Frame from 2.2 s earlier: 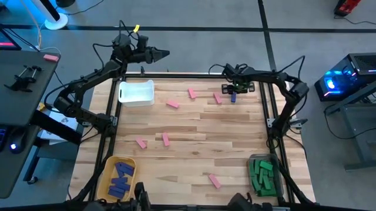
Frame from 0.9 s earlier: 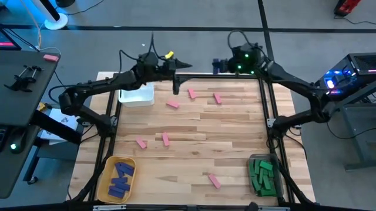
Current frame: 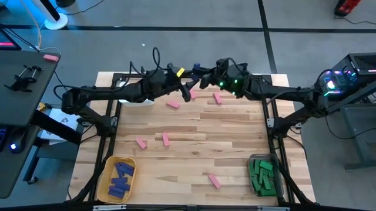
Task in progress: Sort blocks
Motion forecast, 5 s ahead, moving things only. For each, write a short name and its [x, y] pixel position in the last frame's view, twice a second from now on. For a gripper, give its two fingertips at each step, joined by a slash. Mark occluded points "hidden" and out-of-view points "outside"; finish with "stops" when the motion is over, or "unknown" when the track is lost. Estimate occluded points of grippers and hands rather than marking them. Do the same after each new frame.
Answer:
blue block: [196, 71] [195, 74] [172, 106] [150, 138] [132, 163] [125, 175] stops
robot's left gripper: [194, 72]/[199, 79] [195, 74]/[198, 79] [192, 80]/[193, 81] [152, 135]/[153, 136] [126, 168]/[126, 169] [116, 171]/[121, 175] [139, 143]/[141, 151] [141, 140]/[137, 147] [142, 139]/[137, 146] [145, 141]/[139, 148] [145, 142]/[140, 149]
robot's right gripper: [197, 69]/[197, 69] [196, 73]/[196, 73] [203, 62]/[208, 59] [208, 74]/[215, 70] [201, 85]/[206, 79] [206, 81]/[211, 75] [204, 87]/[207, 82] [199, 89]/[203, 85] [199, 91]/[205, 87] stops

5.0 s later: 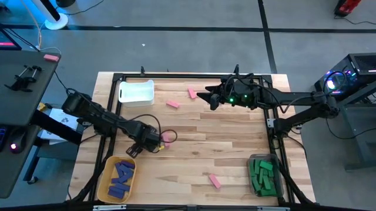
pink block: hidden [160, 136] hidden hidden hidden [150, 92] [150, 92] [150, 92] [150, 92] [150, 92] hidden
pink block: [166, 139] [166, 139] [166, 139] [166, 139] [166, 139] [166, 139] hidden hidden hidden [167, 127] [156, 83]
robot's left gripper: [145, 142]/[140, 149] [152, 137]/[151, 139] [145, 78]/[146, 79] [139, 80]/[144, 85] [157, 107]/[159, 116] [169, 132]/[167, 141] [166, 138]/[159, 144] [176, 135]/[169, 141] [175, 134]/[168, 139] [164, 136]/[164, 138] [146, 80]/[147, 82]
robot's right gripper: [199, 93]/[205, 89] [199, 97]/[203, 92] [199, 94]/[203, 88] [199, 94]/[203, 88] [199, 94]/[203, 89] [199, 97]/[203, 91] [199, 99]/[203, 93] [200, 101]/[204, 96] [199, 103]/[203, 98] [199, 105]/[203, 99] [199, 108]/[204, 103]

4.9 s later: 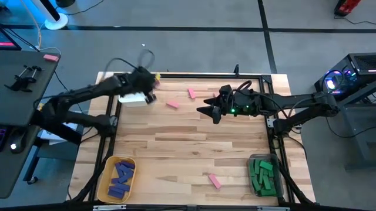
pink block: [156, 83] hidden hidden hidden [138, 92] [138, 92] [138, 92] [138, 92] hidden hidden hidden
pink block: [173, 104] [173, 104] [173, 104] [173, 104] [173, 104] [173, 104] [171, 111] [166, 87] [152, 86] [142, 89] [144, 95]
robot's left gripper: [154, 85]/[155, 87] [134, 87]/[136, 89] [141, 86]/[147, 91] [166, 96]/[167, 104] [176, 100]/[174, 107] [174, 103]/[171, 110] [170, 114]/[169, 115] [171, 92]/[171, 93] [148, 84]/[149, 85] [141, 87]/[144, 90] [154, 92]/[159, 96]

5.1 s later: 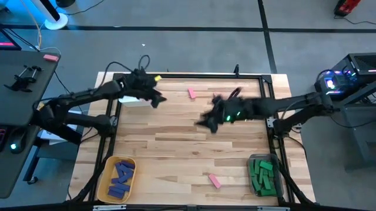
pink block: [214, 181] [214, 181] [214, 181] [218, 181] [215, 166] [200, 134] [186, 102] [175, 76] hidden hidden hidden
robot's left gripper: [161, 94]/[165, 99] [174, 94]/[177, 100] [172, 90]/[175, 95] [173, 89]/[175, 95] [164, 73]/[166, 81] [154, 84]/[157, 92] [173, 79]/[177, 87] [175, 76]/[181, 84] [177, 80]/[178, 81] [165, 81]/[166, 82] [139, 92]/[140, 92]
robot's right gripper: [196, 121]/[200, 115] [206, 175]/[213, 170] [211, 179]/[219, 176] [217, 178]/[223, 175] [212, 159]/[212, 159] [186, 100]/[186, 99] [176, 75]/[176, 75] [175, 73]/[175, 73] [173, 77]/[175, 76] [179, 68]/[186, 63] [193, 73]/[201, 67]

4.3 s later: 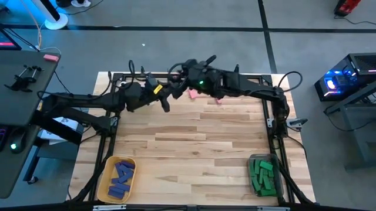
pink block: [217, 98] [217, 98] [217, 98] [217, 98] [217, 98] [217, 98] [217, 98] [217, 98] hidden hidden [193, 81]
robot's left gripper: [176, 83]/[177, 84] [143, 90]/[144, 90] [139, 93]/[141, 94] [148, 85]/[153, 88] [175, 86]/[175, 92] [170, 85]/[170, 92] [176, 80]/[179, 84] [179, 72]/[182, 76] [179, 71]/[182, 76] [179, 71]/[182, 76] [181, 74]/[183, 82]
robot's right gripper: [173, 76]/[177, 72] [192, 68]/[201, 62] [203, 90]/[211, 83] [211, 102]/[220, 96] [202, 85]/[208, 80] [203, 97]/[208, 94] [217, 99]/[221, 96] [217, 98]/[221, 96] [215, 100]/[220, 98] [215, 101]/[217, 101] [197, 88]/[197, 88]

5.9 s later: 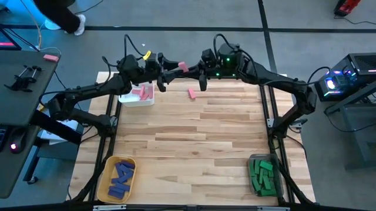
pink block: [184, 69] [181, 72] [179, 70] [169, 69] [153, 75] [140, 88] stops
robot's left gripper: [183, 64]/[183, 70] [185, 67]/[184, 74] [184, 67]/[184, 68] [180, 63]/[180, 64] [142, 76]/[143, 76] [138, 79]/[143, 81] [165, 69]/[170, 71] [158, 51]/[163, 54] [151, 49]/[157, 51] [151, 51]/[157, 54] [154, 52]/[159, 56]
robot's right gripper: [184, 72]/[184, 72] [181, 75]/[181, 75] [180, 75]/[180, 75] [185, 66]/[186, 62] [195, 62]/[198, 57] [194, 63]/[198, 57] [196, 70]/[201, 66] [193, 91]/[200, 88] [193, 97]/[200, 95] [196, 96]/[197, 96] [201, 88]/[201, 88]

